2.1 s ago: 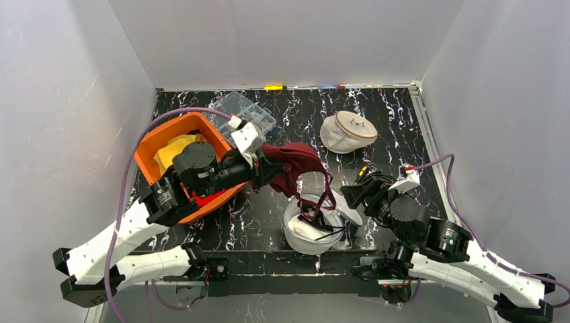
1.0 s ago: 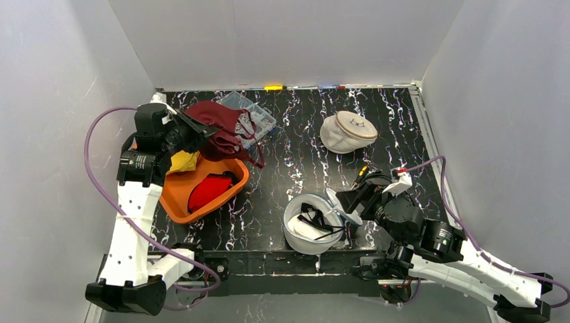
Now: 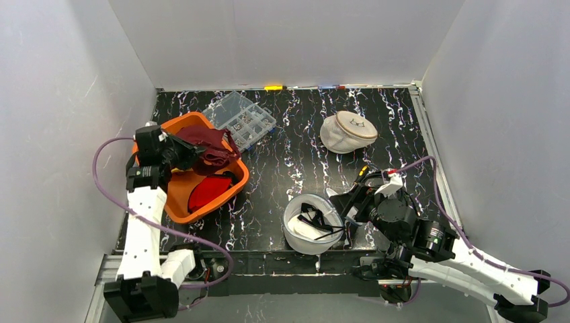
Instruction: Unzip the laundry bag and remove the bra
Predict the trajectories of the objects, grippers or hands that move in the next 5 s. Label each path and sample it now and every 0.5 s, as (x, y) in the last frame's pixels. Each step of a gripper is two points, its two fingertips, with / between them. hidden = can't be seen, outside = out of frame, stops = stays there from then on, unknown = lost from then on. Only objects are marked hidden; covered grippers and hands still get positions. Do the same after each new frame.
maroon bra: (207, 148) (210, 160) (206, 171) (198, 180) (197, 180) (194, 179) (191, 180) (188, 181) stops
robot's left gripper: (203, 151)/(204, 149) (212, 171)/(212, 170) (194, 177)/(195, 176) (186, 187)/(199, 172) (190, 163)/(194, 160) (183, 179)/(184, 178) (182, 192)/(184, 191) (217, 159)/(230, 154) (274, 211)/(291, 217) (276, 221)/(283, 223) (284, 220)/(285, 220)
robot's right gripper: (331, 197)/(350, 200) (327, 200)/(346, 202) (329, 200)/(347, 202) (329, 202)/(347, 204) (325, 203)/(344, 205) (325, 203)/(344, 205) (332, 202)/(350, 203) (324, 198)/(346, 194) (317, 203)/(339, 196) (317, 204)/(333, 197) (311, 200)/(329, 189)

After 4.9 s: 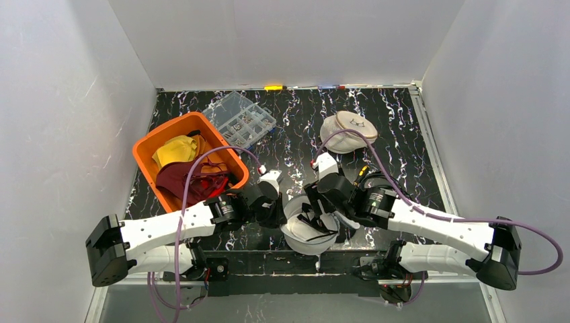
white bra with black straps: (308, 225) (308, 213) (306, 207) (302, 213) (299, 213) (297, 217) stops
white mesh laundry bag with grey trim: (315, 224) (312, 212) stops
robot's left gripper: (284, 220)/(285, 220) (285, 213)/(286, 213) (284, 200)/(285, 201) (281, 205)/(282, 206) (278, 208)/(279, 208) (276, 213)/(278, 213) (276, 215)/(277, 216) (277, 218)/(278, 218) (276, 218)/(277, 218) (272, 219)/(282, 222) (276, 228)/(277, 228)
robot's right gripper: (311, 201)/(330, 190) (318, 189)/(318, 189) (321, 183)/(321, 183) (313, 192)/(325, 185) (287, 220)/(301, 210) (283, 230)/(299, 216) (291, 228)/(303, 218) (292, 225)/(305, 215) (298, 216)/(298, 216) (306, 211)/(306, 211) (303, 215)/(303, 215)

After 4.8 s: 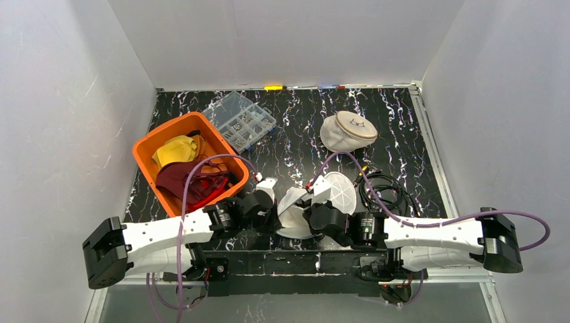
white bra with black straps: (298, 219) (295, 223) (295, 223) hidden hidden (297, 220) (298, 217) (301, 217) (303, 210) (306, 197) (310, 186)
white mesh laundry bag with grey trim: (314, 207) (310, 211) (310, 211) (310, 210) (310, 210) (311, 211) (311, 211) (311, 215) (318, 224) (322, 228) (325, 229)
robot's left gripper: (278, 224)/(279, 225) (273, 231)/(274, 231) (270, 233)/(271, 234) (271, 234)/(273, 235) (271, 234)/(272, 235) (274, 231)/(275, 231) (276, 220)/(277, 220) (272, 220)/(273, 220) (272, 212)/(275, 213) (252, 192)/(276, 198) (274, 182)/(294, 188)
robot's right gripper: (305, 213)/(305, 213) (294, 222)/(303, 217) (282, 232)/(298, 219) (280, 229)/(298, 215) (284, 226)/(297, 216) (293, 219)/(293, 219) (298, 220)/(298, 220) (304, 221)/(304, 221) (296, 221)/(296, 221) (307, 205)/(307, 205) (306, 202)/(306, 202)

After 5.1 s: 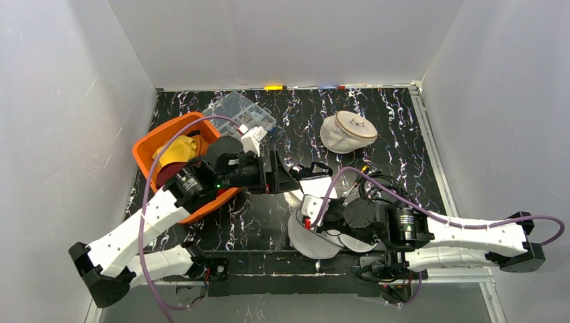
white bra with black straps: (310, 185) (308, 186) (306, 188) (277, 169) (214, 144) (201, 155) (204, 165) stops
robot's left gripper: (279, 184)/(298, 188) (289, 189)/(301, 190) (294, 189)/(295, 189) (270, 171)/(271, 171) (189, 141)/(191, 140) (177, 160)/(178, 159) (192, 163)/(193, 162) (186, 178)/(199, 168) (196, 158)/(199, 155) (195, 182)/(196, 181) (197, 168)/(208, 160)
robot's right gripper: (305, 201)/(305, 201) (301, 201)/(301, 201) (295, 211)/(299, 197) (282, 217)/(292, 180) (282, 201)/(305, 182) (299, 209)/(319, 195) (304, 211)/(324, 198) (304, 212)/(323, 199) (302, 215)/(322, 201) (305, 213)/(324, 200) (310, 209)/(330, 199)

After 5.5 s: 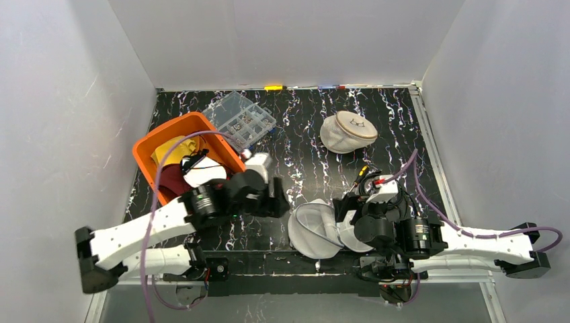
white mesh laundry bag with grey trim: (330, 229) (330, 229) (314, 224) (298, 215) (295, 213) (295, 213) (296, 212) (301, 193) (310, 193) (310, 198) (309, 202)
robot's left gripper: (268, 201)/(287, 206) (291, 194)/(309, 205) (286, 203)/(287, 204) (257, 200)/(258, 200) (257, 201)/(259, 202) (257, 202)/(259, 202) (259, 203)/(260, 203) (275, 185)/(276, 185) (287, 180)/(289, 181) (276, 177)/(297, 178) (289, 179)/(312, 175)
robot's right gripper: (335, 199)/(360, 197) (332, 206)/(358, 203) (325, 204)/(351, 200) (326, 178)/(350, 181) (332, 205)/(348, 207) (337, 207)/(344, 209) (341, 208)/(341, 208) (344, 167)/(344, 167) (333, 170)/(333, 170) (325, 184)/(325, 184) (324, 182)/(324, 182)

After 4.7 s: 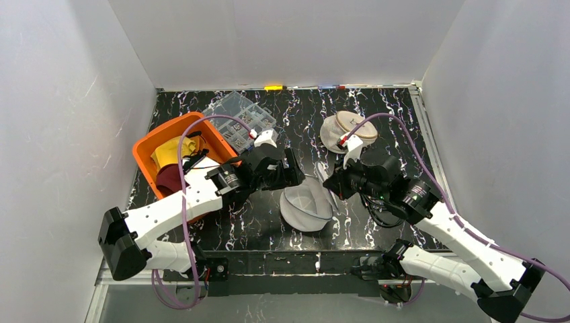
white mesh laundry bag with grey trim: (309, 201) (308, 202) (308, 204) (304, 207) (290, 213) (291, 209) (299, 201) (332, 187) (317, 181) (290, 172) (293, 181)
robot's left gripper: (281, 179)/(303, 178) (296, 179)/(318, 173) (308, 177)/(314, 176) (299, 180)/(300, 180) (285, 196)/(286, 196) (288, 189)/(288, 189) (298, 174)/(298, 174) (296, 184)/(297, 184) (292, 170)/(293, 170) (283, 167)/(284, 168) (283, 170)/(284, 170)
robot's right gripper: (324, 183)/(324, 183) (322, 183)/(322, 183) (319, 187)/(319, 187) (317, 189)/(332, 179) (316, 209)/(330, 208) (314, 213)/(322, 216) (319, 201)/(326, 205) (329, 199)/(340, 201) (337, 196)/(353, 196) (330, 197)/(346, 196) (321, 196)/(337, 197)

